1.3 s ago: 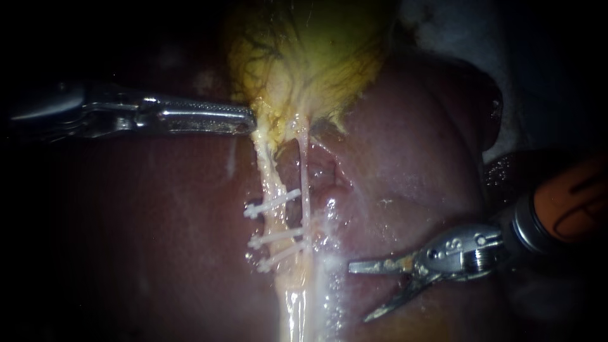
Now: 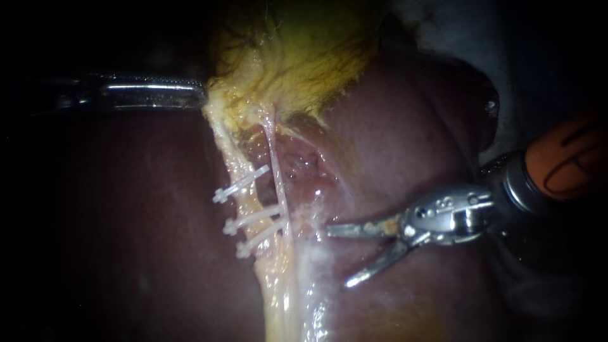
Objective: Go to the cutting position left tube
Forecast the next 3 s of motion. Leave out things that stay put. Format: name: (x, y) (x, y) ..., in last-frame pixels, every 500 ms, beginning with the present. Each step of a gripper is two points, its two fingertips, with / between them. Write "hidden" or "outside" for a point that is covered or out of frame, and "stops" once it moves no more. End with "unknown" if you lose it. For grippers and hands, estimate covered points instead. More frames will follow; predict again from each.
right gripper: (326, 231)/(346, 284) (275, 192)/(291, 239) (267, 187)/(280, 230) (261, 184)/(272, 223) (255, 186)/(260, 221) (240, 193)/(229, 228) (225, 202)/(208, 240)

